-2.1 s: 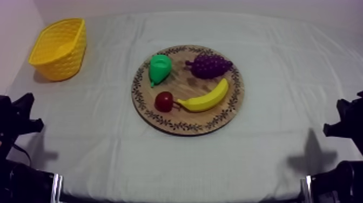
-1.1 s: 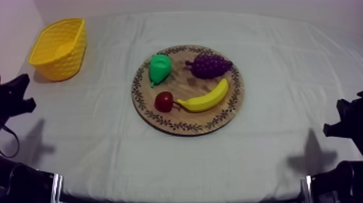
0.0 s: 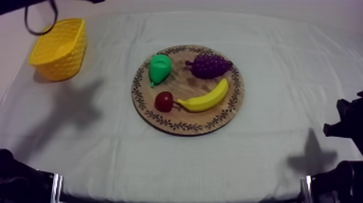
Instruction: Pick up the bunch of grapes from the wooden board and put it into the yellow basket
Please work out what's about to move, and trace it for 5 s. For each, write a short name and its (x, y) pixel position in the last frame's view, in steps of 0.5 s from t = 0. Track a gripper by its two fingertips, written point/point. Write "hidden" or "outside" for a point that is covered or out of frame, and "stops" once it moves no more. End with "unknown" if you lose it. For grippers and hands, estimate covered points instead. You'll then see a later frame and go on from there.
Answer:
robot's left gripper: outside outside outside outside (197, 14)/(197, 14) (183, 22)/(183, 22) (174, 18)/(179, 49) (175, 20)/(181, 57) (193, 32)/(198, 67) (203, 45)/(208, 76) (204, 48)/(210, 76)

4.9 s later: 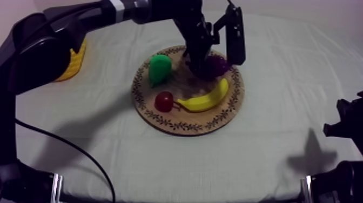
purple grape bunch: (209, 66) (209, 66) (210, 66) (210, 66) (210, 62) (211, 39) (181, 11) (104, 4) (56, 6) (50, 19) (51, 33)
robot's left gripper: (204, 48)/(210, 77) (207, 51)/(213, 77) (206, 55)/(213, 79) (207, 58)/(214, 82) (208, 58)/(214, 78) (210, 43)/(218, 66) outside/(192, 19) outside (49, 6)/(70, 8) (44, 17)/(63, 17) (49, 40)/(67, 41)

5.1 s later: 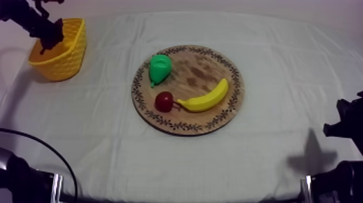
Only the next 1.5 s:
purple grape bunch: (52, 36) (61, 46) (64, 50) (64, 50)
robot's left gripper: (49, 41)/(68, 42) (43, 36)/(64, 38) (37, 41)/(40, 41) (35, 74)/(35, 74)

